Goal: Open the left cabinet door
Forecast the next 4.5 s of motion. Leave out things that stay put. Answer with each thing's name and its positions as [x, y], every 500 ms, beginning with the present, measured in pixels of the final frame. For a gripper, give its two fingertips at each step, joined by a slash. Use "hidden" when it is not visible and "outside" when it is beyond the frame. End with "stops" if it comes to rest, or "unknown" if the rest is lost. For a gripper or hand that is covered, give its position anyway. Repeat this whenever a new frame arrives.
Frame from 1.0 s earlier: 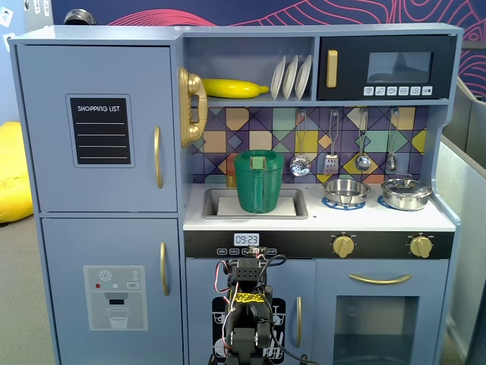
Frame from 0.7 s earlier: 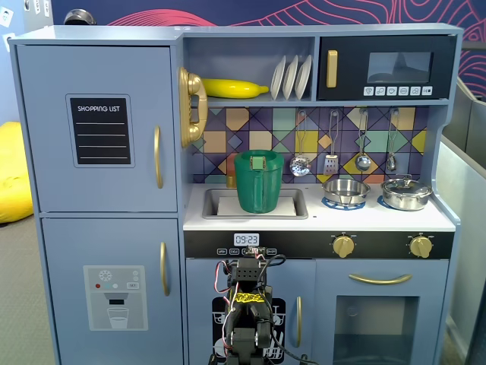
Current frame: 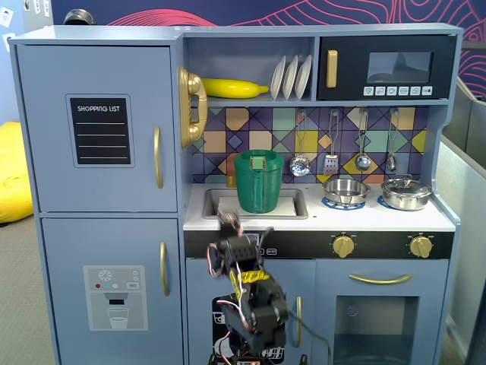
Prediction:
blue cabinet door with shopping list: [100, 131] [100, 131] [100, 131] [96, 134] [91, 138] [89, 139] [80, 142] [65, 146] stops
gripper: [229, 280]/[228, 280] [184, 178]/[169, 180] [160, 157]/[144, 160] [129, 167]/[115, 173] [164, 186]/[152, 190] [182, 181]/[180, 181] [134, 188]/[134, 189] [120, 208]/[119, 209] [234, 273]/[234, 273] [258, 325]/[258, 325]

